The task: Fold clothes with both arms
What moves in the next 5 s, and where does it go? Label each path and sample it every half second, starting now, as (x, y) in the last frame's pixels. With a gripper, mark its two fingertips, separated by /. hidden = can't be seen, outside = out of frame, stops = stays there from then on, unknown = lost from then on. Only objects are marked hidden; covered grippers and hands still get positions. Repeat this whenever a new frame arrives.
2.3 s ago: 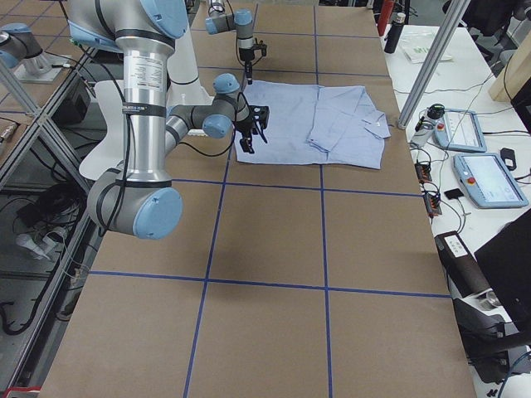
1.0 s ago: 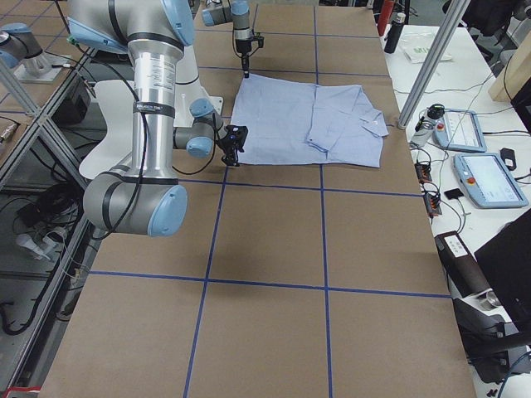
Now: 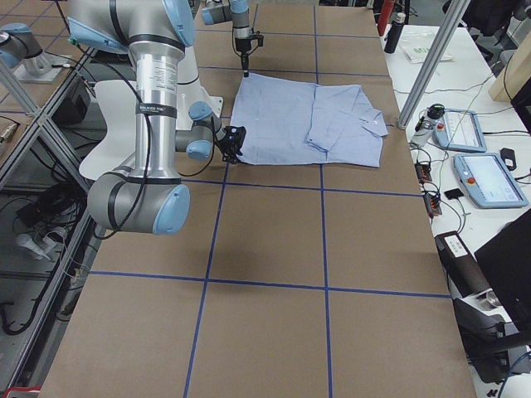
light blue shirt: (308, 122) (304, 119) (300, 117) (286, 115) (292, 117) (297, 119) (302, 121) stops
robot's left gripper: (248, 77)/(248, 77) (247, 77)/(247, 77) (238, 65)/(238, 66) (228, 45)/(228, 45) (257, 56)/(257, 56) (288, 53)/(288, 53) (305, 55)/(305, 56) (318, 68)/(318, 68) (324, 78)/(324, 79) (325, 74)/(325, 80) (317, 63)/(315, 71)
robot's right gripper: (241, 156)/(239, 162) (241, 152)/(241, 153) (237, 129)/(237, 129) (224, 102)/(224, 102) (252, 113)/(252, 113) (279, 112)/(279, 112) (299, 111)/(299, 112) (316, 125)/(316, 126) (325, 144)/(325, 145) (331, 139)/(328, 148) (327, 126)/(324, 142)

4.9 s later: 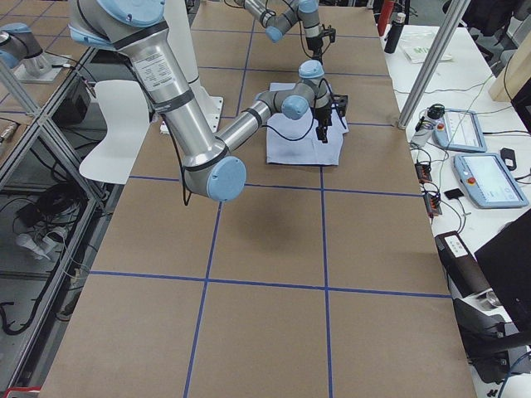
light blue shirt: (304, 124) (304, 124) (304, 124) (304, 124) (304, 124) (304, 124) (304, 124) (304, 124) (309, 121) (315, 116) (321, 112)
robot's left gripper: (320, 64)/(318, 72) (303, 65)/(300, 71) (285, 76)/(282, 81) (278, 82)/(276, 86) (277, 84)/(275, 88) (276, 84)/(274, 88) (276, 85)/(274, 88) (274, 87)/(273, 88) (273, 86)/(273, 86) (285, 78)/(285, 78) (330, 74)/(330, 74)
robot's right gripper: (329, 126)/(325, 142) (321, 133)/(320, 151) stops

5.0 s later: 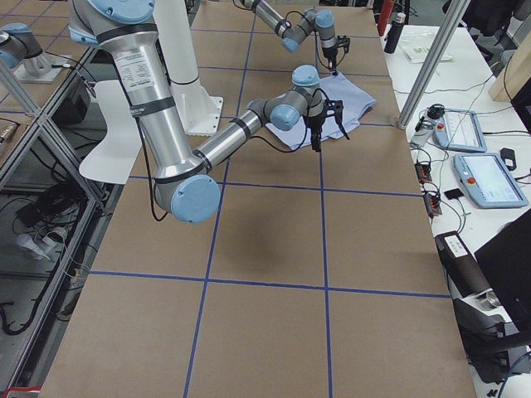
light blue shirt: (322, 111) (325, 111) (328, 110) (328, 110) (328, 110) (328, 110) (327, 110) (327, 110) (326, 110) (318, 113) (309, 115)
robot's left gripper: (334, 74)/(334, 75) (357, 76)/(357, 76) (349, 63)/(346, 71) (334, 53)/(331, 62) (327, 57)/(325, 66) (327, 59)/(324, 67) (326, 59)/(324, 67) (326, 59)/(324, 67) (326, 59)/(324, 67) (323, 62)/(320, 70) (311, 68)/(308, 75)
robot's right gripper: (320, 133)/(319, 151) (320, 131)/(319, 149) (315, 123)/(312, 140) (304, 121)/(296, 135) (299, 125)/(290, 137) (294, 134)/(285, 144) (291, 136)/(284, 144) (289, 137)/(286, 140) (285, 133)/(285, 134) (265, 126)/(265, 126) (263, 124)/(259, 129)

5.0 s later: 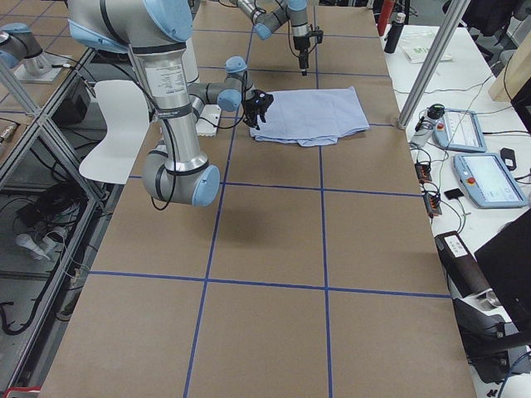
robot's left gripper: (309, 68)/(306, 76) (282, 74)/(281, 80) (264, 83)/(265, 89) (259, 89)/(261, 94) (253, 92)/(255, 97) (249, 95)/(251, 100) (249, 97)/(250, 101) stops
robot's right gripper: (264, 124)/(259, 130) (272, 116)/(263, 130) (274, 116)/(266, 130) (275, 116)/(266, 130) (274, 116)/(266, 131) (274, 117)/(266, 132) (274, 117)/(266, 132) (274, 117)/(265, 132) (274, 120)/(265, 134) (270, 124)/(260, 137) (264, 129)/(254, 139)

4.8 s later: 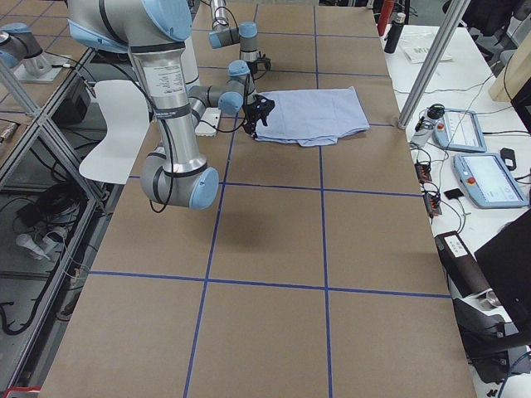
light blue shirt: (309, 115) (309, 115) (309, 115) (309, 115) (309, 115) (309, 115) (309, 115) (309, 115) (301, 116) (293, 117) (286, 118)
robot's left gripper: (252, 98)/(252, 98) (252, 98)/(252, 98) (252, 98)/(252, 98) (251, 98)/(251, 98) (251, 98)/(251, 98) (251, 98)/(251, 98) (251, 98)/(251, 98) (251, 98)/(251, 98) (251, 98)/(251, 98) (248, 89)/(248, 89) (240, 68)/(240, 68)
robot's right gripper: (266, 127)/(256, 137) (263, 130)/(253, 139) (264, 130)/(254, 139) (264, 131)/(255, 139) (264, 132)/(257, 139) (264, 133)/(257, 140) (263, 134)/(257, 140) (262, 135)/(258, 139) (261, 135)/(261, 135) (254, 116)/(253, 116) (234, 97)/(233, 97)

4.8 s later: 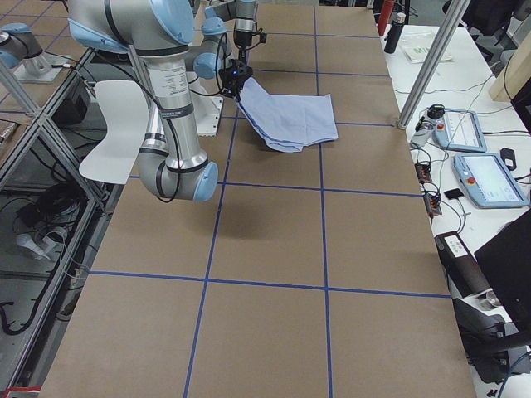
light blue shirt: (289, 117) (283, 120) (278, 123) (283, 124) (288, 124) (292, 125) (296, 127) stops
robot's left gripper: (243, 78)/(243, 78) (246, 68)/(246, 68) (269, 76)/(269, 76) (290, 81)/(290, 81) (301, 86)/(301, 86) (308, 88)/(308, 88) (315, 93)/(315, 93) (323, 84)/(324, 91) (320, 75)/(319, 83) stops
robot's right gripper: (240, 102)/(240, 103) (235, 101)/(235, 102) (257, 112)/(257, 112) (276, 117)/(276, 117) (293, 122)/(293, 123) (303, 125)/(303, 125) (310, 131)/(310, 132) (319, 123)/(313, 133) (314, 114)/(306, 127) (295, 112)/(289, 125) (283, 114)/(278, 125)

